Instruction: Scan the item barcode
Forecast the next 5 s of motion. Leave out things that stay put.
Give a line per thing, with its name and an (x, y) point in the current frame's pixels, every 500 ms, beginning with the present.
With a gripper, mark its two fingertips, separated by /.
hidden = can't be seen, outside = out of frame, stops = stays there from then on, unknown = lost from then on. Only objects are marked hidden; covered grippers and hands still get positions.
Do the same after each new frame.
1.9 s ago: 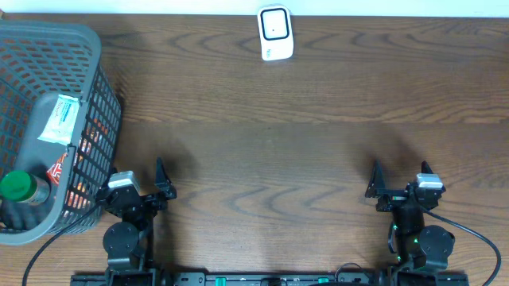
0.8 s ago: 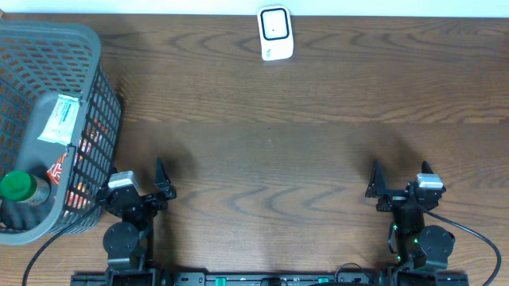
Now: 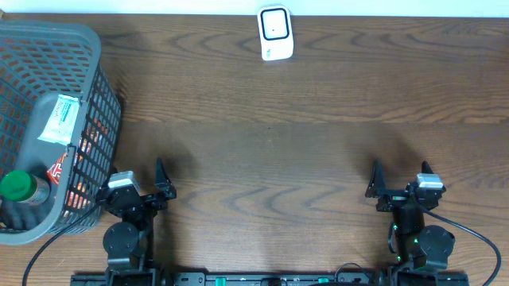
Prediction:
robot's left gripper: (116, 169)/(158, 160) (116, 169)/(158, 160) (116, 169)/(158, 160) (115, 169)/(157, 160) (158, 162)/(196, 170) (164, 137)/(201, 145) (178, 95)/(210, 105) (35, 81)/(95, 63) outside outside outside/(27, 156)

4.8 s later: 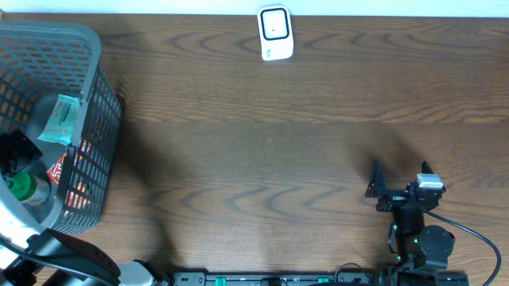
white jar with green lid: (25, 188) (25, 188) (25, 188) (25, 188) (26, 188) (25, 185) (17, 113) (99, 61) (232, 75) (235, 101) (239, 126)
robot's left gripper: outside/(28, 155) outside/(22, 168) outside/(31, 174) (7, 204)/(43, 178) (16, 203)/(45, 179) (22, 203)/(44, 183) outside (120, 44)/(141, 45) (257, 104)/(277, 106) (246, 123)/(265, 142) (243, 119)/(260, 142)

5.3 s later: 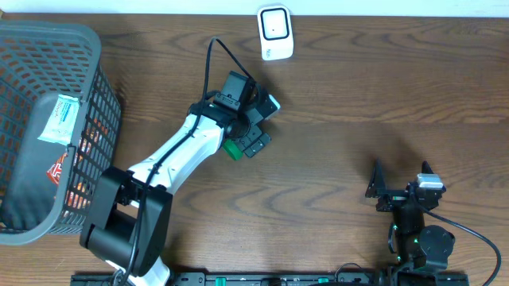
red-brown candy bar: (76, 153) (76, 153) (76, 153) (76, 153) (76, 153) (76, 153) (76, 153) (78, 155) (54, 128) (81, 94) (202, 87)
robot's left gripper: (241, 114)/(263, 142) (137, 25)/(189, 29) outside/(1, 97) (37, 153)/(51, 112) (77, 172)/(72, 138) (87, 160)/(76, 127) (87, 166)/(76, 133) (83, 157)/(82, 149) (57, 141)/(56, 138) (56, 92)/(56, 87) (214, 82)/(216, 79)

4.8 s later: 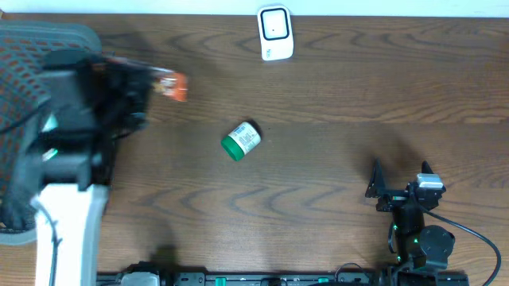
red-brown candy bar: (148, 75) (282, 105) (294, 141) stops
robot's left gripper: (150, 77)/(151, 73) (283, 108)/(285, 106) (294, 144)/(297, 143) (283, 135)/(307, 138) (159, 64)/(214, 54) outside/(4, 94) outside (13, 170)/(51, 142) (32, 188)/(73, 167) (45, 201)/(84, 180) (52, 202)/(89, 181)

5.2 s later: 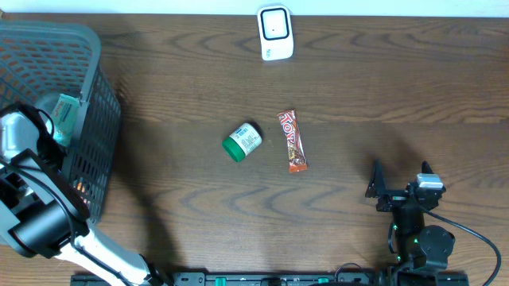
small orange and white packet: (78, 196) (80, 196) (76, 199) (52, 177) (38, 133) (118, 105) (241, 115) (317, 138) (316, 158) stops
robot's left gripper: (55, 203)/(92, 182) (63, 202)/(92, 185) (69, 201)/(83, 192) (44, 179)/(58, 169) (11, 127)/(25, 114) (88, 90)/(103, 82) (251, 79)/(266, 81) (324, 126)/(337, 131) (311, 142)/(339, 155) (302, 81)/(336, 108) (37, 72)/(90, 53)

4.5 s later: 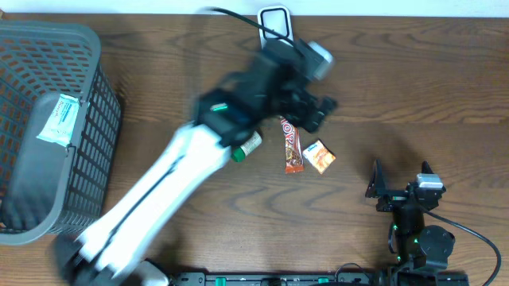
pale teal wipes pack: (61, 120) (61, 120) (61, 120) (61, 120) (61, 120) (61, 120) (62, 118) (59, 100) (50, 58) (181, 54) (313, 112)
robot's left gripper: (302, 81)/(336, 108) (37, 72)/(90, 53) outside/(33, 92) (18, 120)/(64, 118) (40, 120)/(78, 131) (36, 116)/(74, 124) (49, 121)/(70, 124) (53, 121)/(63, 121) (15, 73)/(28, 70) (183, 50)/(190, 57) (319, 116)/(326, 125)

